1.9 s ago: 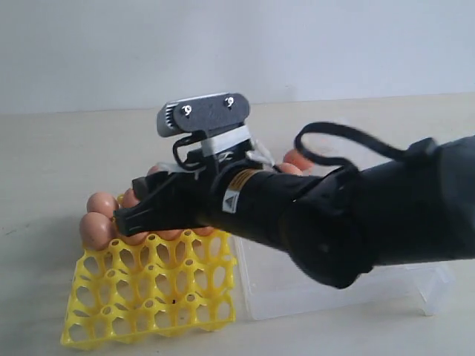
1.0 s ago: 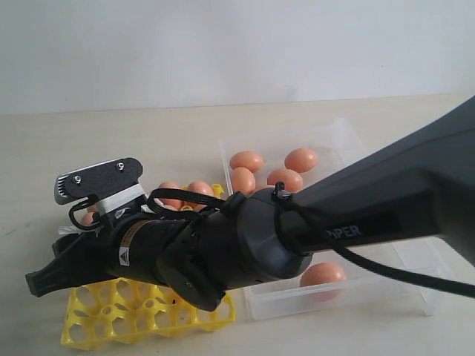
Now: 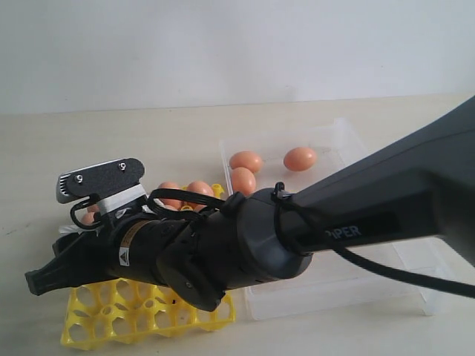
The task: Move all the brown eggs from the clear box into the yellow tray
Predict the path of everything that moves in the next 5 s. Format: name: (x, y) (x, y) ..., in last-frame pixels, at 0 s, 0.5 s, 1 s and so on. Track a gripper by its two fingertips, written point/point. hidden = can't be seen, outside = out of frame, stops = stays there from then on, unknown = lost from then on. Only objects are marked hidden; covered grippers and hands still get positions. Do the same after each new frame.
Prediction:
robot's right gripper: (55, 253)/(94, 236) (61, 263)/(99, 245) (61, 262)/(99, 246) (53, 264)/(105, 243) (46, 203)/(73, 191) (206, 147)/(215, 142) (309, 199)/(343, 194) (292, 212)/(325, 210) (296, 216)/(328, 215) (294, 214)/(322, 208) (247, 167)/(276, 155)

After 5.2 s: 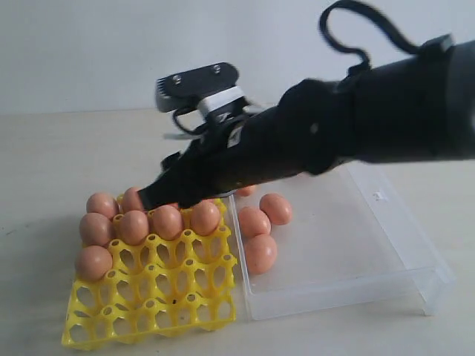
brown egg: (260, 254) (260, 254) (260, 254) (260, 254) (260, 254) (260, 254) (260, 254) (260, 254) (261, 254) (263, 256) (268, 262)
robot's right gripper: (167, 184)/(200, 168) (102, 224)/(138, 205) (97, 242)/(132, 222) (98, 243)/(133, 224) (97, 239)/(132, 220) (90, 236)/(133, 213) (192, 153)/(193, 152) (264, 185)/(291, 175) (252, 196)/(278, 185) (257, 210)/(282, 196) (252, 214)/(274, 199)

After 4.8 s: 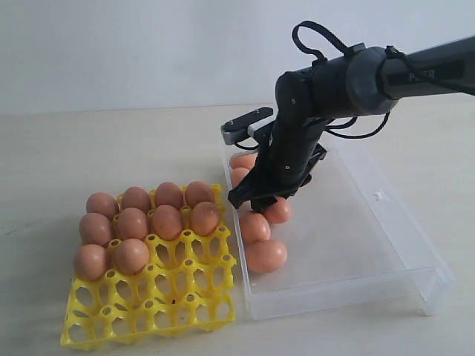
brown egg: (275, 208) (272, 206) (229, 155) hidden hidden hidden hidden hidden (167, 248) stops
brown egg: (266, 256) (271, 271) (268, 283) stops
robot's right gripper: (256, 212)/(280, 198) (250, 207)/(273, 192) (214, 143)/(243, 127) (157, 179)/(191, 168) (148, 201)/(181, 191) (130, 226)/(165, 213) (130, 226)/(165, 213) (121, 216)/(165, 200) (116, 158)/(155, 142) (272, 177)/(299, 175) (251, 198)/(283, 198)

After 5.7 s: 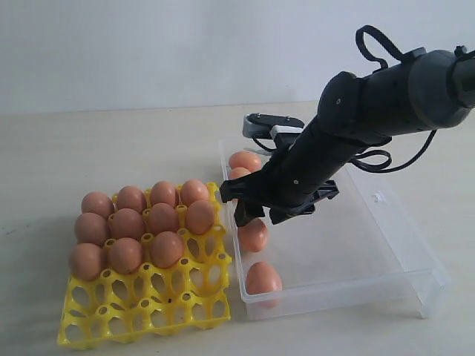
brown egg: (252, 234) (256, 232) (259, 230) (254, 216) (232, 159) hidden hidden hidden hidden (203, 243) (203, 243)
robot's right gripper: (236, 220)/(271, 218) (236, 232)/(271, 229) (237, 223)/(269, 220) (238, 223)/(267, 219) (184, 167)/(218, 155) (176, 202)/(210, 192) (178, 208)/(211, 198) (175, 214)/(209, 204) (174, 217)/(208, 207) (167, 217)/(211, 202) (187, 168)/(192, 165)

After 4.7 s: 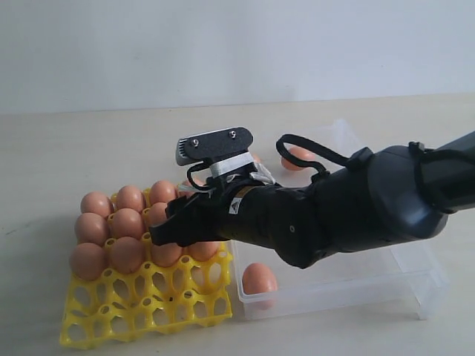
brown egg: (260, 284) (260, 284) (260, 284) (260, 285) (260, 282) (262, 280) (266, 285) (269, 290) (268, 290) (261, 276) (253, 268)
robot's right gripper: (168, 215)/(210, 201) (235, 173)/(236, 172) (275, 224)/(310, 219) (247, 275)/(281, 269) (249, 285)/(283, 278) (244, 267)/(276, 260) (240, 276)/(271, 270) (242, 288)/(274, 279) (244, 284)/(276, 275) (243, 240)/(274, 232) (247, 261)/(283, 251)

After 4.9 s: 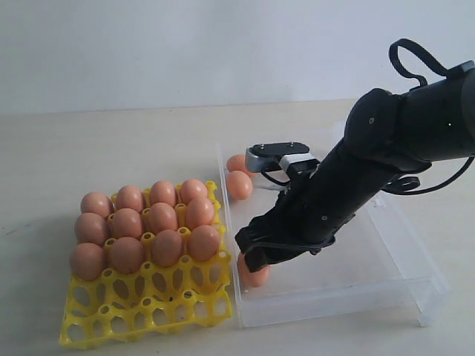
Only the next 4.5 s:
brown egg: (253, 268) (253, 267) (257, 258) (261, 249) (265, 242) (261, 240) (248, 232) (247, 231) (252, 234) (257, 233)
robot's right gripper: (247, 265)/(282, 254) (247, 263)/(282, 253) (244, 260)/(280, 252) (244, 261)/(279, 253) (244, 248)/(279, 241) (247, 240)/(278, 231) (253, 205)/(270, 199) (236, 204)/(270, 204) (235, 220)/(267, 223) (235, 227)/(266, 229)

